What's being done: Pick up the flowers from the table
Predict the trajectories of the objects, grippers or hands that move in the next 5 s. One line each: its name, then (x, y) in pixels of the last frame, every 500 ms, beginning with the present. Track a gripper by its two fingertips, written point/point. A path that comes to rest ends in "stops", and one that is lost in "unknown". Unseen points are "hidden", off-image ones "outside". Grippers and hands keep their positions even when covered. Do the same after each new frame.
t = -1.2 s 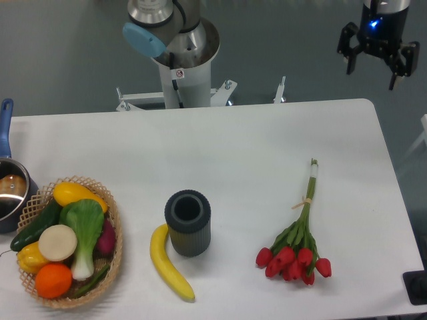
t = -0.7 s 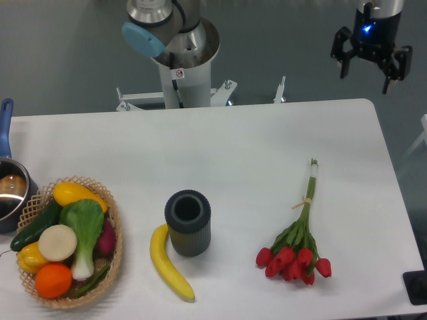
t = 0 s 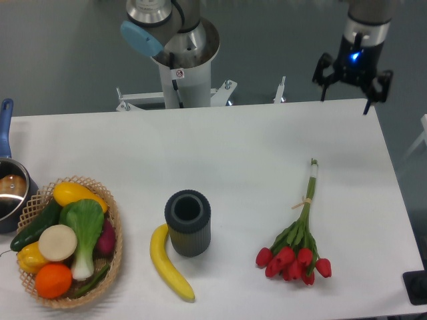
red tulip bouquet: (299, 239) (299, 239) (299, 239) (299, 239) (299, 239) (299, 239) (299, 239) (299, 239) (299, 239) (305, 240) (314, 242)
gripper: (364, 110)/(325, 99) (349, 149)/(313, 136) (339, 171)/(304, 158) (328, 193)/(295, 180) (326, 208)/(292, 195) (323, 213)/(290, 200) (320, 215)/(294, 205) (314, 215)/(299, 208) (312, 214)/(303, 210) (321, 215)/(312, 212) (327, 211)/(320, 209)

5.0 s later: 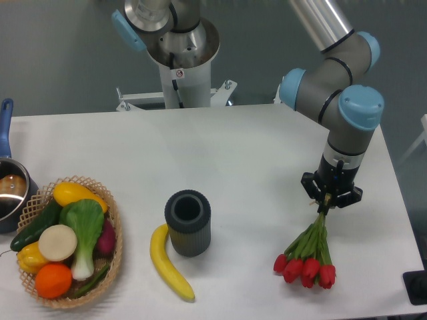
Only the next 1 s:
red tulip bouquet: (314, 242) (319, 248) (324, 257)
gripper: (327, 211)/(320, 209) (337, 210)/(330, 208) (338, 219)/(329, 217)

